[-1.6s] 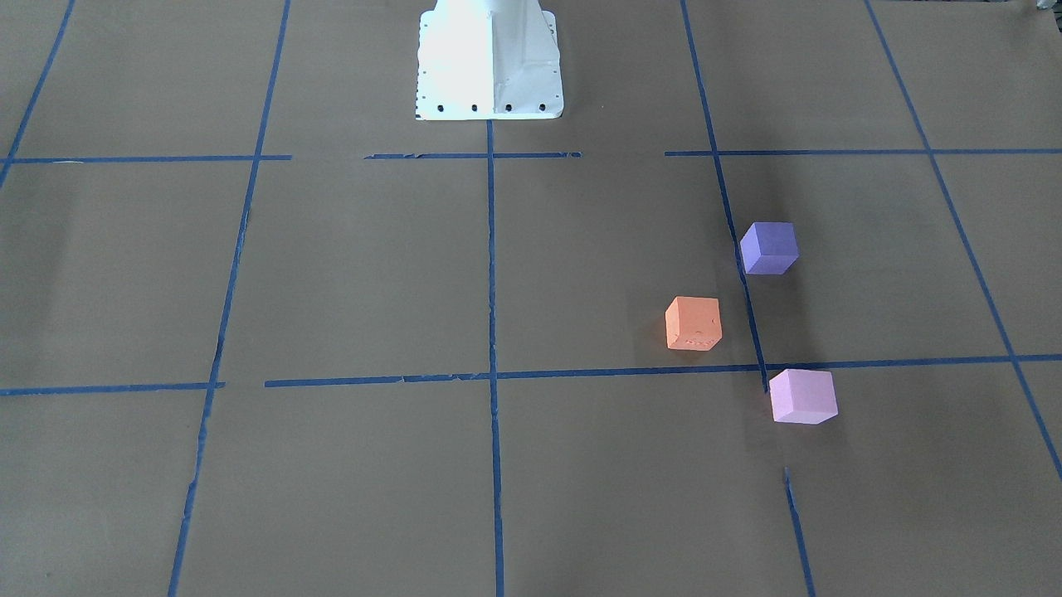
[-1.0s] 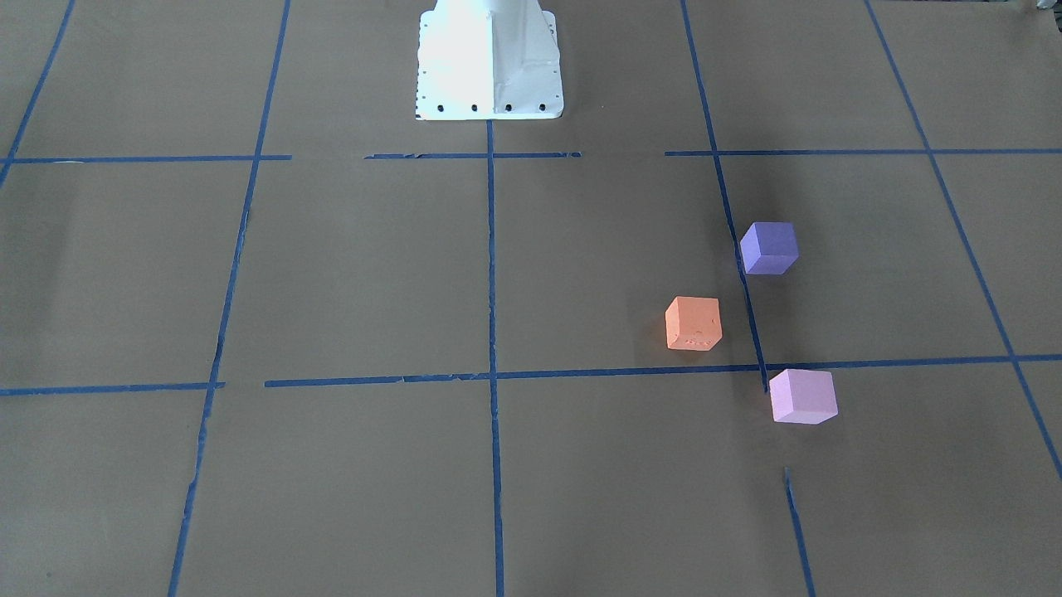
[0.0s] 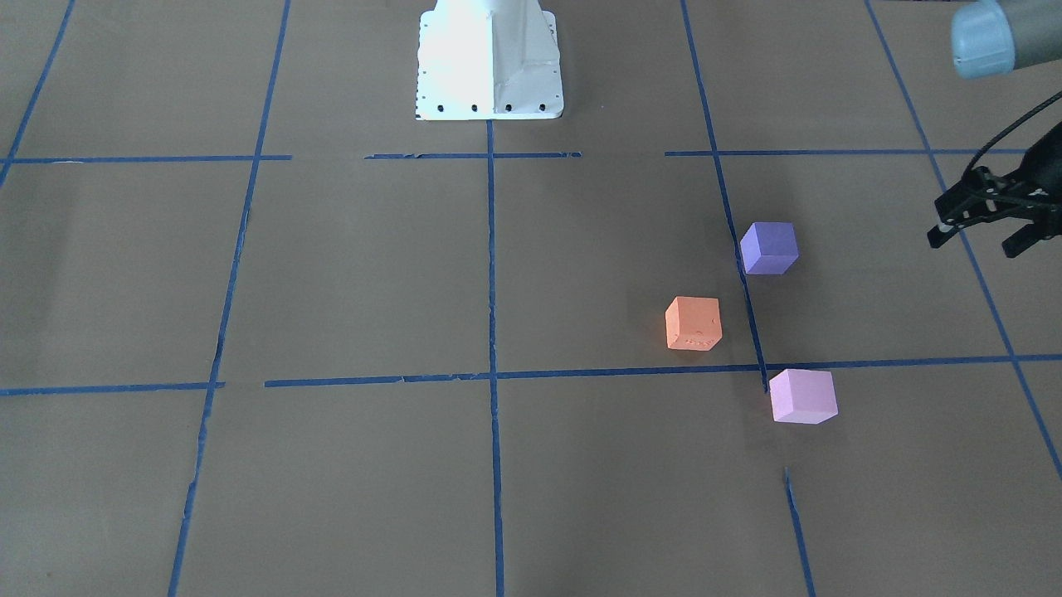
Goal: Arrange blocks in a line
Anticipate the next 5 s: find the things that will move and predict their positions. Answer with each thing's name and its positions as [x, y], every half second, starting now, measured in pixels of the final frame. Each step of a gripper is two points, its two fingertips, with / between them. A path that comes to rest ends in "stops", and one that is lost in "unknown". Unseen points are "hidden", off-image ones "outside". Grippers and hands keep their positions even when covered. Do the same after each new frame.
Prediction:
robot's left gripper: [1004, 252]/[934, 243] [885, 273]/[816, 260] [819, 285]/[753, 272] [767, 286]/[707, 276] [741, 291]/[684, 284] [726, 296]/[671, 290] [726, 303]/[671, 299] [722, 313]/[668, 310] [722, 321]/[667, 319] [708, 327]/[664, 325] [711, 323]/[678, 321]

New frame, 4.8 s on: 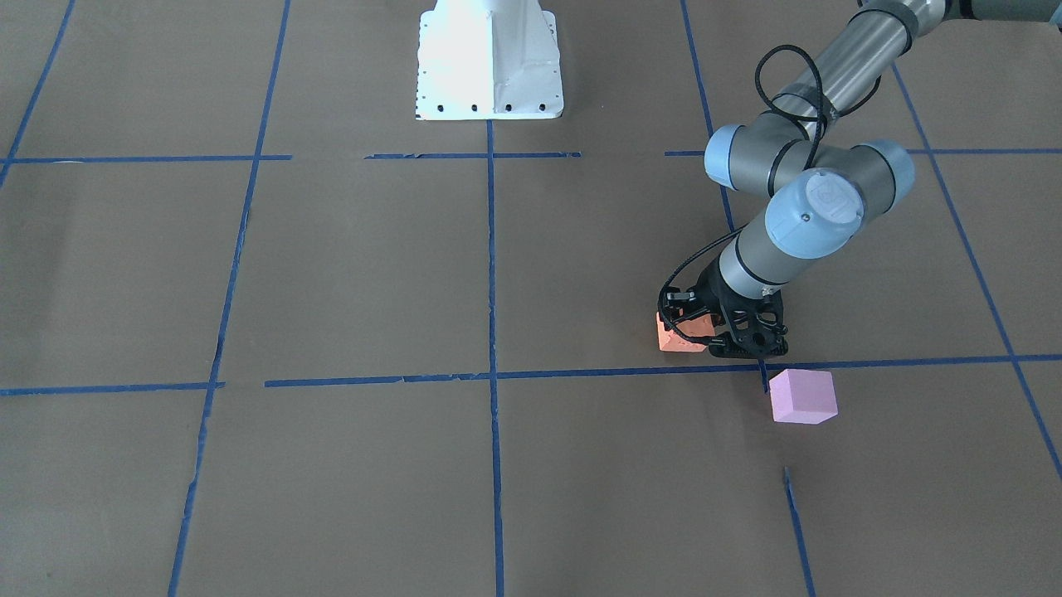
orange block: [684, 327] [741, 305] [799, 283] [843, 268] [824, 285] [806, 296] [789, 301] stops
robot's left gripper: [701, 327]/[667, 325] [754, 308]/[717, 305] [832, 275]/[793, 271] [862, 266]/[826, 262] [850, 293]/[817, 292] [812, 295]/[780, 295] [799, 301]/[768, 300] [806, 304]/[768, 303] [814, 299]/[761, 296] [894, 296]/[835, 289] [1059, 295]/[985, 280]

